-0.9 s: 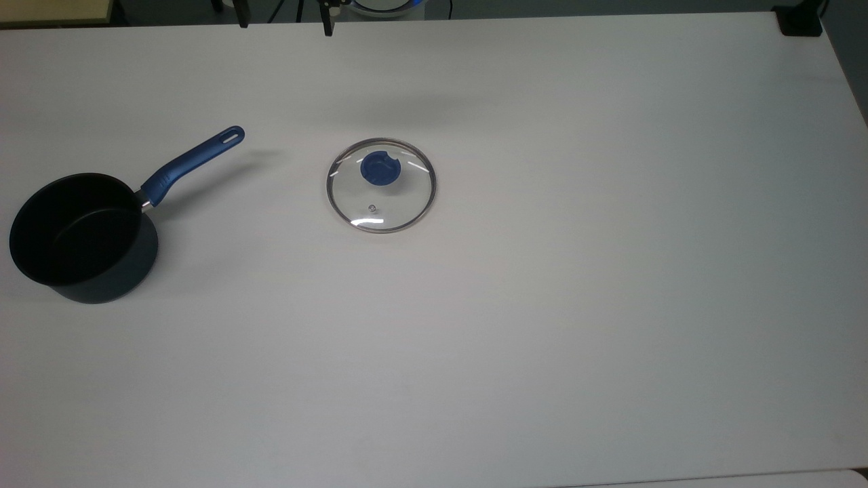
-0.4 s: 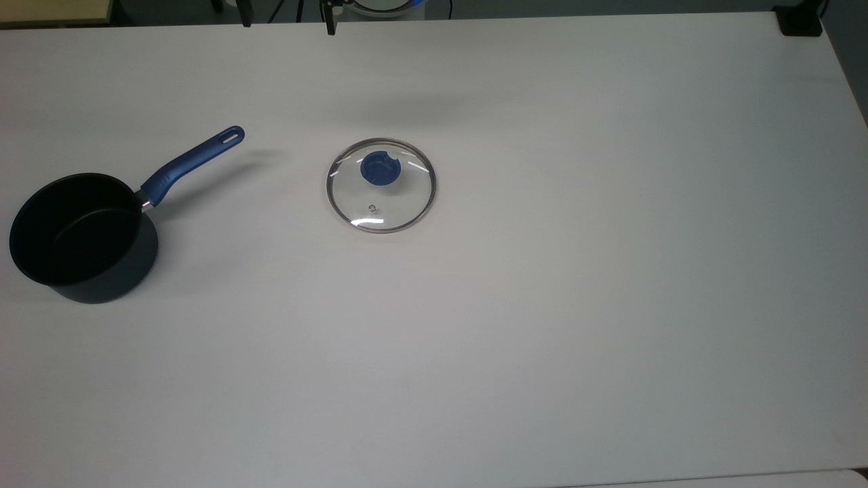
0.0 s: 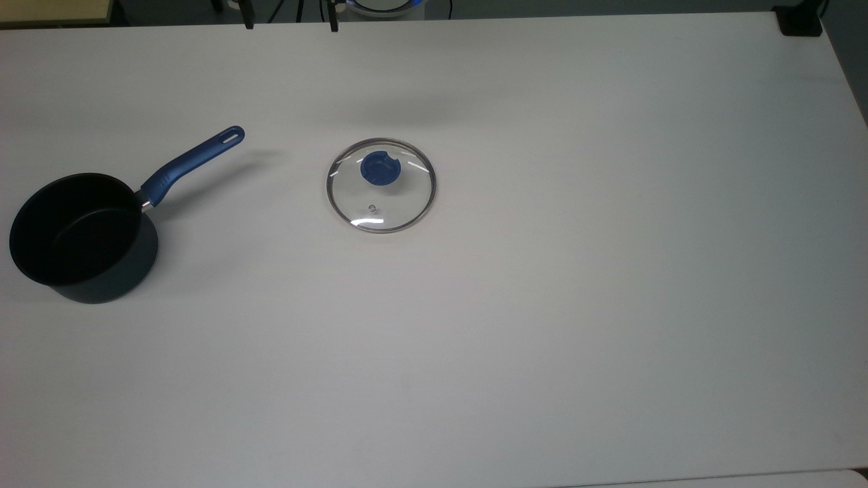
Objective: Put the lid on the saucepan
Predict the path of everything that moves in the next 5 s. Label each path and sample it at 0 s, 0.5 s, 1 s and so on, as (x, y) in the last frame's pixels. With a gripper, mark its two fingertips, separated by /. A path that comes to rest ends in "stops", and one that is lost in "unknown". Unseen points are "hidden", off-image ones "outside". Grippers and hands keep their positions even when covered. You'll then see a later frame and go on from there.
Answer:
glass lid with blue knob: (381, 184) (381, 184) (381, 184) (375, 186) (332, 181) (199, 170) (98, 182) (72, 204) (69, 214) stops
gripper: (253, 29)/(330, 32) (311, 76)/(378, 70) (366, 158)/(418, 183) (374, 176)/(416, 205) (354, 181)/(378, 197) (194, 162)/(211, 180) (90, 173)/(98, 193) (72, 197)/(78, 218) (71, 211)/(77, 232) (68, 198)/(82, 241) (35, 167)/(49, 212)

